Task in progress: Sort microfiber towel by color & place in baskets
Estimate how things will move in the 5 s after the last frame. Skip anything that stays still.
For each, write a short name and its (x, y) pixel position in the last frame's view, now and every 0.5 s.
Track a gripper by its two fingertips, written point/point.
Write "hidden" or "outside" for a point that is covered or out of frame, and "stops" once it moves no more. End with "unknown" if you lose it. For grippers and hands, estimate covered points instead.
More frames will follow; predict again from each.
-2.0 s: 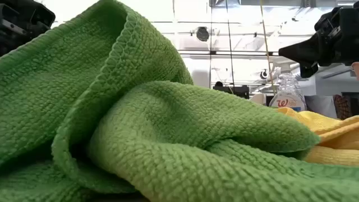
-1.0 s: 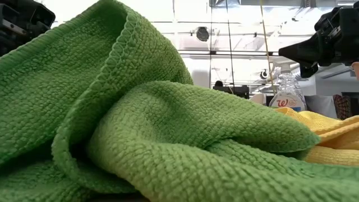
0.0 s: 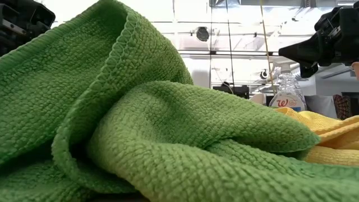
robot's left gripper: (82, 40)/(80, 39) (82, 40)/(80, 39) (82, 40)/(80, 39) (82, 40)/(80, 40) (83, 33)/(81, 32) (83, 21)/(82, 20) outside outside outside outside outside
robot's right gripper: (279, 52)/(279, 52) (279, 52)/(279, 52) (279, 52)/(279, 52) (279, 52)/(279, 52) (279, 52)/(279, 52) (279, 52)/(279, 52) (279, 52)/(279, 52) (279, 52)/(279, 52) (279, 51)/(279, 51) (282, 35)/(282, 35) outside

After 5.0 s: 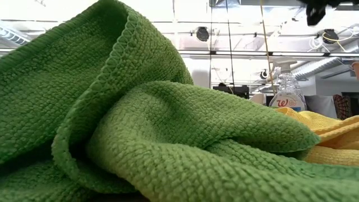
robot's left gripper: outside outside outside (96, 5)/(95, 4) (62, 37)/(52, 29) (46, 70)/(35, 63) (31, 96)/(28, 95) (32, 128)/(33, 130) (45, 129)/(45, 129) (78, 90)/(78, 90) (120, 11)/(120, 10)
robot's right gripper: outside outside (261, 13)/(261, 13) (253, 28)/(253, 28) (254, 31)/(254, 31) (260, 27)/(260, 27) (267, 21)/(267, 21) (274, 15)/(274, 15) (275, 13)/(275, 13) (263, 6)/(263, 6) (228, 6)/(228, 6)

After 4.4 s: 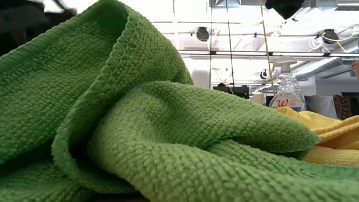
yellow microfiber towel: hidden hidden hidden (143, 8) (168, 2) hidden hidden hidden hidden (202, 12) (259, 9)
robot's left gripper: (68, 103)/(68, 102) (113, 25)/(113, 24) outside outside outside outside outside outside outside outside outside
robot's right gripper: (266, 4)/(266, 5) (238, 8)/(238, 8) outside/(207, 0) outside outside outside outside outside outside outside outside

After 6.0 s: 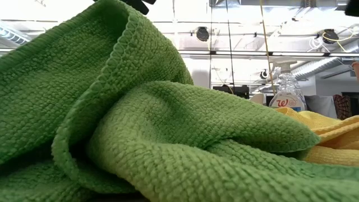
robot's left gripper: (148, 4)/outside (149, 5)/outside (149, 5)/outside (150, 3)/outside (153, 13)/(157, 1) (154, 12)/outside (154, 13)/outside (154, 13)/outside (154, 13)/outside (156, 10)/outside (157, 8)/outside

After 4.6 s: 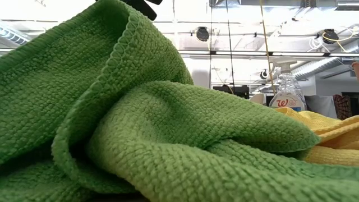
yellow microfiber towel: (324, 138) (324, 138) (324, 138) (324, 138) (324, 138) (324, 138) (324, 138) (324, 138) (324, 138) (324, 135) (325, 130)
robot's left gripper: (156, 9)/outside (157, 8)/outside (156, 6)/outside (156, 6)/outside outside outside outside outside stops

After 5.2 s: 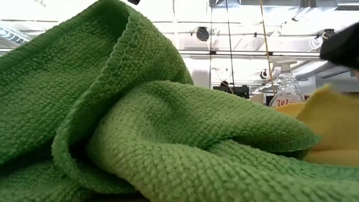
yellow microfiber towel: (325, 128) (302, 68) (287, 35) (319, 22) hidden hidden hidden hidden hidden hidden hidden
green microfiber towel: (132, 122) (123, 122) stops

